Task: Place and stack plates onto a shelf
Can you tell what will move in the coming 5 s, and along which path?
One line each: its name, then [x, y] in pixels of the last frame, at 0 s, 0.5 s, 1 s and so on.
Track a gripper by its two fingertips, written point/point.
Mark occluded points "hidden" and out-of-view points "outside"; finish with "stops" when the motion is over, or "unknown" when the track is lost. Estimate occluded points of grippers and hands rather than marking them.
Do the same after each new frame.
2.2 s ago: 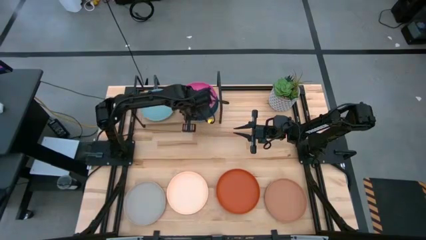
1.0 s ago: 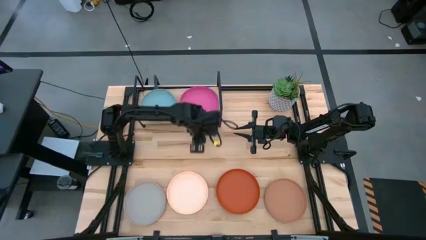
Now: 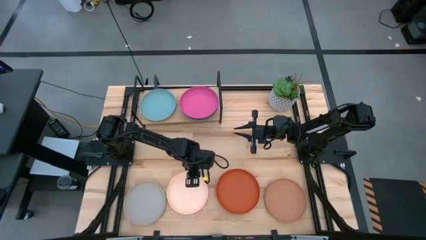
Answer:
cream plate: [187, 193] [187, 193] [188, 195] [189, 179] [189, 164] [190, 158] [190, 157] [192, 156] [196, 155] [197, 150] [177, 120]
robot's left gripper: [197, 171]/[197, 176] [198, 173]/[198, 179] [194, 174]/[194, 175] [189, 162]/[189, 162] [190, 143]/[190, 145] [190, 136]/[190, 140] [206, 160]/[208, 166] [205, 163]/[208, 168] [204, 165]/[206, 168] [206, 165]/[206, 165] [187, 138]/[187, 139]

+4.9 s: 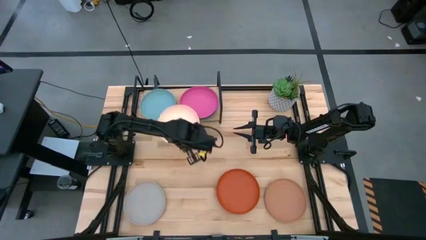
cream plate: [178, 123] [170, 109] [156, 106] stops
robot's left gripper: [187, 142]/[188, 142] [177, 124]/[177, 125] [165, 119]/[166, 119] [166, 114]/[167, 115] [169, 128]/[173, 133] [168, 159]/[169, 165] [161, 170]/[163, 178] [158, 177]/[158, 185] [158, 181]/[158, 188] [156, 183]/[156, 189] [156, 187]/[155, 190]

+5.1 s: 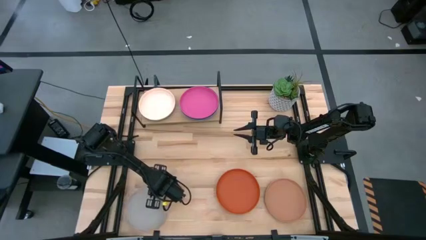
grey plate: [147, 209] [156, 195] [165, 182] [174, 168] [174, 168] [175, 168] [177, 154] [173, 135] [159, 112] [153, 104] [154, 105]
robot's left gripper: [155, 189]/[155, 190] [156, 179]/[156, 179] [168, 155]/[168, 155] [173, 154]/[175, 159] [188, 165]/[192, 168] [192, 168]/[196, 170] [193, 170]/[193, 170] [178, 147]/[178, 147] [169, 127]/[170, 127] [164, 115]/[164, 115] [173, 113]/[176, 117]

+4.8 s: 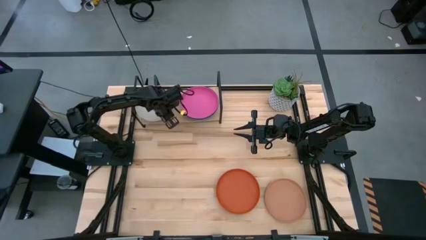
red-orange plate: [238, 191] [238, 191] [238, 191] [238, 191] [238, 192] [239, 192] [238, 186] [236, 172] [234, 166] [232, 165] [232, 163]
robot's left gripper: [165, 113]/[168, 116] [191, 132]/[193, 138] [198, 144]/[199, 151] [203, 153]/[202, 159] [203, 147]/[203, 154] [204, 136]/[204, 142] [204, 143]/[204, 149] [207, 157]/[204, 162] [216, 158]/[213, 162] [219, 160]/[217, 161] [218, 159]/[217, 160]
robot's right gripper: [233, 133]/[233, 130] [233, 134]/[233, 131] [231, 143]/[231, 139] [235, 159]/[235, 156] [242, 173]/[243, 169] [244, 176]/[245, 172] [244, 167]/[244, 167] [244, 150]/[244, 150] [240, 149]/[240, 149] [239, 149]/[239, 149] [238, 148]/[239, 144]

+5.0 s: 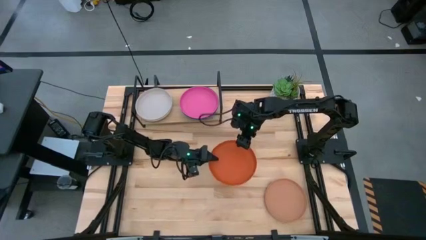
red-orange plate: [232, 163] [220, 141] [207, 120] [194, 98] [196, 100] stops
tan plate: [286, 200] [286, 200] [286, 200] [286, 200] [286, 200] [286, 200] [286, 200] [286, 200] [286, 200] [286, 200] [277, 198]
robot's left gripper: [218, 159]/[217, 160] [216, 147]/[215, 148] [198, 128]/[198, 129] [186, 110]/[186, 112] [189, 111]/[189, 113] [192, 113]/[192, 119] [197, 126]/[196, 133] [199, 144]/[196, 151] [200, 142]/[198, 149] [200, 142]/[198, 149] [201, 147]/[199, 154]
robot's right gripper: [238, 148]/[239, 144] [250, 115]/[254, 109] [253, 115]/[256, 108] [241, 121]/[243, 114] [239, 122]/[241, 115] [239, 123]/[241, 115] [241, 139]/[241, 131] [260, 172]/[259, 166] [273, 180]/[273, 175] [281, 184]/[281, 179] [283, 181]/[283, 181]

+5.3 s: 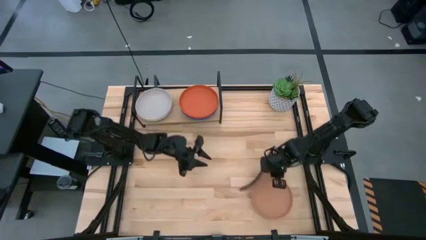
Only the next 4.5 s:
tan plate: [271, 196] [260, 187] [249, 177] [245, 172] [244, 169] [227, 149] [190, 123] [168, 112] [162, 110] [156, 109]
robot's left gripper: [211, 159]/[208, 165] [224, 164]/[221, 169] [236, 165]/[232, 169] [236, 169]/[234, 171] [234, 170]/[233, 171] [224, 156]/[223, 157] [184, 132]/[184, 134] [162, 116]/[163, 117] [153, 111]/[155, 113] [162, 114]/[165, 121]
robot's right gripper: [274, 177]/[274, 177] [259, 166]/[259, 165] [253, 160]/[253, 160] [252, 158]/[252, 158] [252, 157]/[252, 154] [253, 133]/[254, 129] [248, 127]/[250, 121] [241, 126]/[243, 120] [241, 128]/[242, 122] [241, 129]/[242, 124]

